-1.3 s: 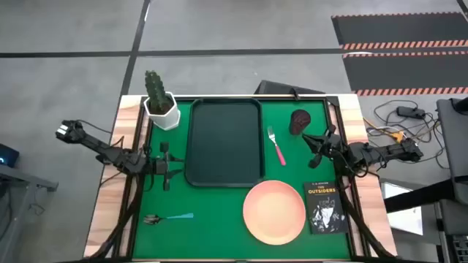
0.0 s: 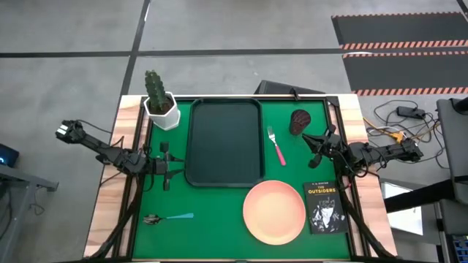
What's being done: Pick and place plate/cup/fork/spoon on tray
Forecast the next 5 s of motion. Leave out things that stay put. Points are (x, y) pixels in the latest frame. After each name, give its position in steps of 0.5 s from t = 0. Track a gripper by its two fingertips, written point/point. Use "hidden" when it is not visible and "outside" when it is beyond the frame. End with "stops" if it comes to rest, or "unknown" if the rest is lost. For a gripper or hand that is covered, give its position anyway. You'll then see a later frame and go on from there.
left gripper: (184, 161)/(184, 170) (184, 160)/(184, 170) (184, 159)/(184, 169) (183, 156)/(183, 166) (173, 143)/(172, 151) (182, 142)/(181, 150) (216, 153)/(217, 161) (245, 164)/(248, 172) (253, 173)/(257, 182) (256, 179)/(257, 188) (261, 182)/(257, 192)
right gripper: (303, 134)/(302, 136) (303, 134)/(302, 136) (303, 134)/(302, 136) (303, 135)/(302, 137) (306, 140)/(306, 142) (309, 142)/(308, 144) (309, 141)/(309, 144) (309, 141)/(309, 143) (309, 140)/(309, 142) (310, 136)/(310, 138) (312, 135)/(311, 137)

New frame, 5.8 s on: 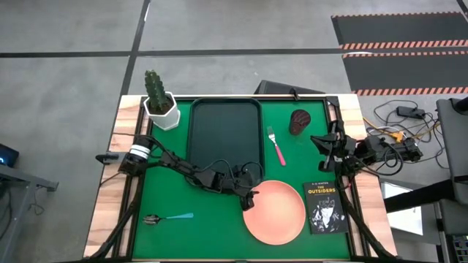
pink plate: (274, 213) (266, 220) (264, 218) (266, 213) (260, 176) (231, 126) (223, 122) (223, 123) (220, 123) stops
left gripper: (259, 189)/(259, 193) (257, 189)/(258, 191) (257, 187)/(258, 189) (260, 182)/(260, 184) (245, 150)/(246, 153) (209, 130)/(209, 132) (204, 131)/(205, 133) (204, 132)/(205, 134) (202, 134)/(203, 136) (202, 134)/(204, 136) (206, 126)/(213, 130)

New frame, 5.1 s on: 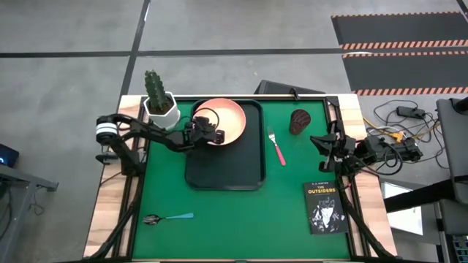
right gripper: (309, 136)/(309, 138) (308, 138)/(308, 140) (305, 137)/(304, 139) (297, 129)/(296, 131) (296, 122)/(294, 127) (298, 113)/(294, 121) (302, 113)/(294, 124) (303, 115)/(294, 126) (301, 117)/(294, 126) (298, 119)/(294, 126) (297, 120)/(292, 126)

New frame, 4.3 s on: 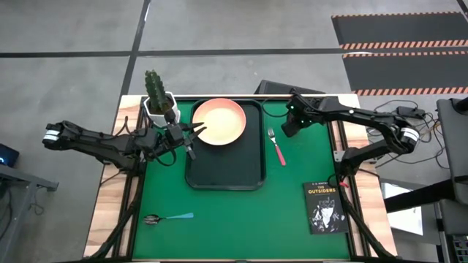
dark red cup: (298, 122) (296, 122) (294, 123) (283, 129) (266, 139) (252, 151) (250, 164) (251, 170) stops
left gripper: (204, 123)/(206, 127) (204, 123)/(206, 127) (204, 123)/(206, 127) (204, 123)/(206, 127) (204, 123)/(206, 127) (204, 123)/(206, 127) (204, 123)/(206, 127) (204, 123)/(206, 127) (205, 129)/(207, 133) (207, 144)/(207, 149) (202, 172)/(200, 180)
right gripper: (299, 119)/(295, 126) (297, 119)/(293, 126) (295, 120)/(291, 126) (284, 126)/(280, 133) (266, 135)/(264, 143) (252, 146)/(250, 154) (249, 160)/(249, 168) (249, 164)/(248, 176) (252, 162)/(250, 177) (261, 160)/(260, 173) (271, 156)/(271, 166)

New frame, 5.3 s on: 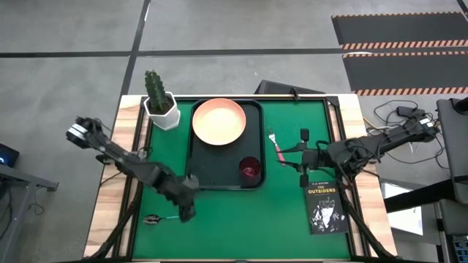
spoon with blue handle: (168, 218) (168, 218) (168, 218) (167, 218) (175, 217) (216, 216) (231, 216) (235, 208) (236, 207) (237, 200) (235, 190)
left gripper: (196, 194)/(192, 204) (184, 205)/(180, 214) (173, 213)/(169, 223) (168, 215)/(166, 221) (174, 216)/(173, 218) (217, 216)/(216, 219) (233, 217)/(232, 219) (237, 208)/(236, 211) (238, 207)/(237, 210) (237, 199)/(236, 206) (232, 188)/(232, 199)
right gripper: (277, 152)/(277, 161) (277, 152)/(277, 162) (277, 153)/(277, 162) (277, 153)/(277, 163) (275, 156)/(276, 166) (265, 173)/(268, 182) (250, 189)/(255, 198) (238, 194)/(243, 202) (234, 199)/(237, 204) (234, 199)/(236, 203) (234, 192)/(236, 195)

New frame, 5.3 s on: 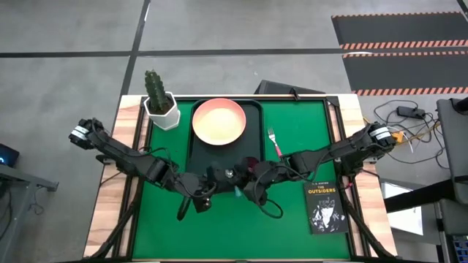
spoon with blue handle: (233, 181) (232, 152) hidden hidden hidden hidden (244, 138) (244, 138) (244, 138) (240, 145) (236, 153)
left gripper: (227, 182)/(227, 192) (209, 167)/(211, 171) (205, 156)/(206, 161) (199, 142)/(201, 146) (200, 142)/(203, 145) (201, 144)/(203, 148) (202, 148)/(204, 153) (207, 133)/(209, 138) (205, 126)/(206, 131) stops
right gripper: (233, 183)/(235, 186) (232, 152)/(233, 155) (241, 143)/(241, 146) (242, 140)/(241, 143) (243, 138)/(240, 144) (249, 132)/(244, 140) (256, 123)/(252, 131) (257, 119)/(253, 124) (253, 123)/(250, 126) (251, 129)/(248, 133) (249, 136)/(246, 140)

